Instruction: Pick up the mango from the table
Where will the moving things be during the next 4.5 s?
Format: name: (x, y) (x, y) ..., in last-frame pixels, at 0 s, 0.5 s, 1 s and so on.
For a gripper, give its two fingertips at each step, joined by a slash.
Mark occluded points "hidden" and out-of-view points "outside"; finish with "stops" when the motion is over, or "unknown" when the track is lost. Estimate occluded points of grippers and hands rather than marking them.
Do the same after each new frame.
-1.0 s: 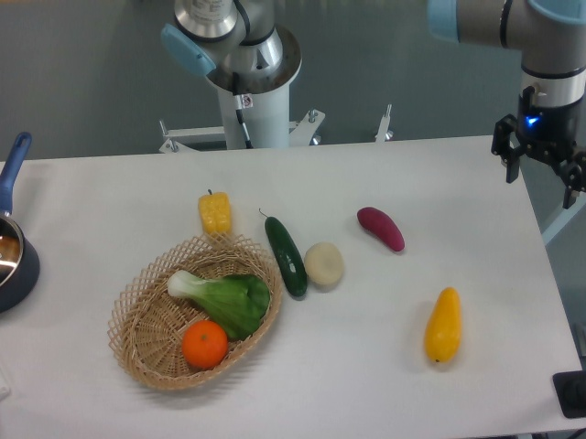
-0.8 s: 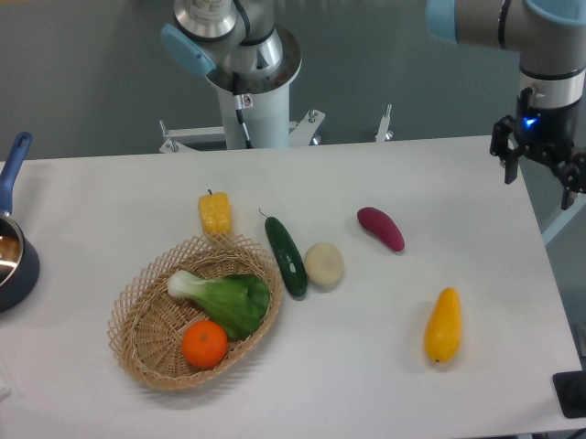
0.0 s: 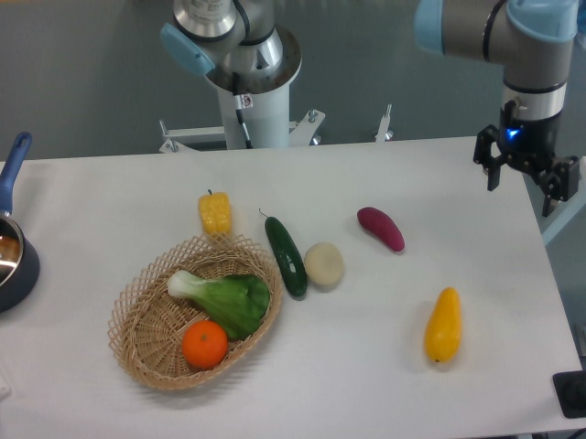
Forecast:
yellow mango: (443, 327) (443, 327) (443, 327) (443, 327) (443, 327) (443, 327) (446, 328) (451, 328) (428, 317) (413, 309)
gripper: (546, 211)/(496, 188) (506, 249)/(453, 229) (492, 284)/(437, 271) (488, 307)/(435, 294) (479, 324)/(427, 313) (476, 328)/(424, 316) (465, 328)/(432, 321) (470, 329)/(446, 325) (451, 309)/(420, 304) (431, 306)/(399, 300)

